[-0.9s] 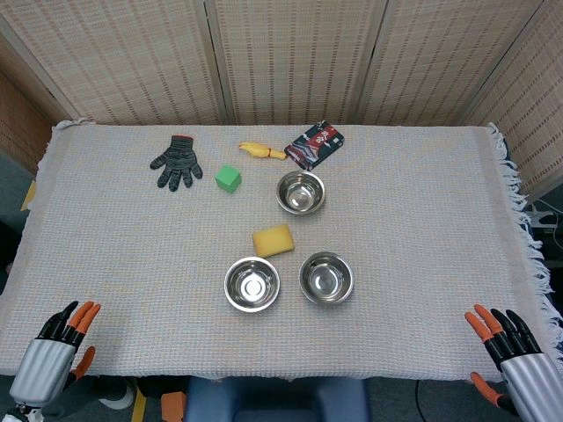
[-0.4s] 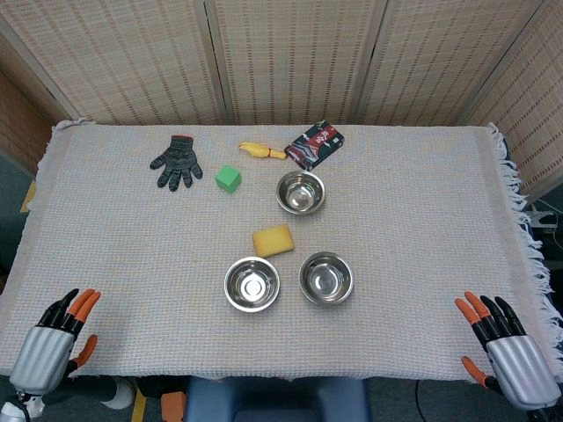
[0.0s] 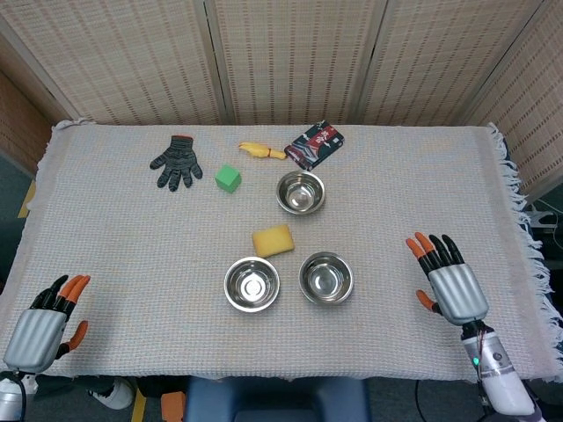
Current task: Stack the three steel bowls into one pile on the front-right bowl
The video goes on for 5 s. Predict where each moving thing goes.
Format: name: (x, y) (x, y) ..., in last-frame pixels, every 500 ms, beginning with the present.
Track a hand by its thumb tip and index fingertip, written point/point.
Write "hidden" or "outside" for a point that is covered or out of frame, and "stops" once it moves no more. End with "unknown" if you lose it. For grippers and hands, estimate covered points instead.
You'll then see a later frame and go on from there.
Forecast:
steel bowl: (301, 193) (301, 193) (301, 193) (300, 196) (289, 195) (301, 263) (330, 280) (326, 278) (326, 278) (326, 278) (332, 276)
steel bowl: (252, 284) (252, 284) (252, 284) (252, 284) (252, 284) (252, 284) (252, 284) (252, 284) (252, 284) (258, 284) (277, 283)
left robot hand: (85, 322)/(89, 277) (62, 312)/(59, 266) (52, 308)/(46, 262) (47, 307)/(40, 260) (47, 306)/(38, 259) (55, 309)/(48, 262) (61, 309)/(56, 263) (69, 312)/(67, 267) (139, 313)/(150, 279) (212, 313)/(229, 287) (236, 309)/(252, 285)
right robot hand: (418, 292)/(407, 240) (350, 226)/(339, 190) (316, 221)/(311, 196) (306, 220)/(302, 200) (300, 215)/(296, 197) (317, 278)/(312, 265) (348, 295)/(341, 283) (364, 313)/(340, 272) (432, 307)/(428, 255) (451, 303)/(452, 247) (452, 307)/(451, 251)

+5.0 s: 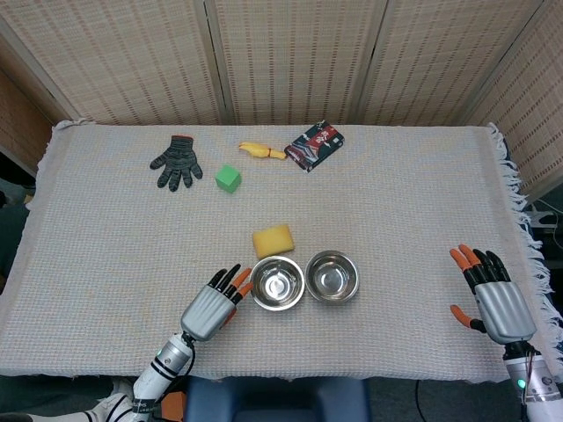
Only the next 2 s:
steel bowl: (277, 283) (277, 281) (275, 271) (310, 269) (330, 275)
left robot hand: (236, 309)/(252, 285) (255, 312)/(269, 292) (262, 301)/(273, 283) (297, 295)/(307, 280) (313, 294)/(335, 271)
right robot hand: (452, 307)/(451, 251) (460, 307)/(463, 249) (471, 308)/(478, 247) (489, 302)/(504, 241) (496, 300)/(515, 238)

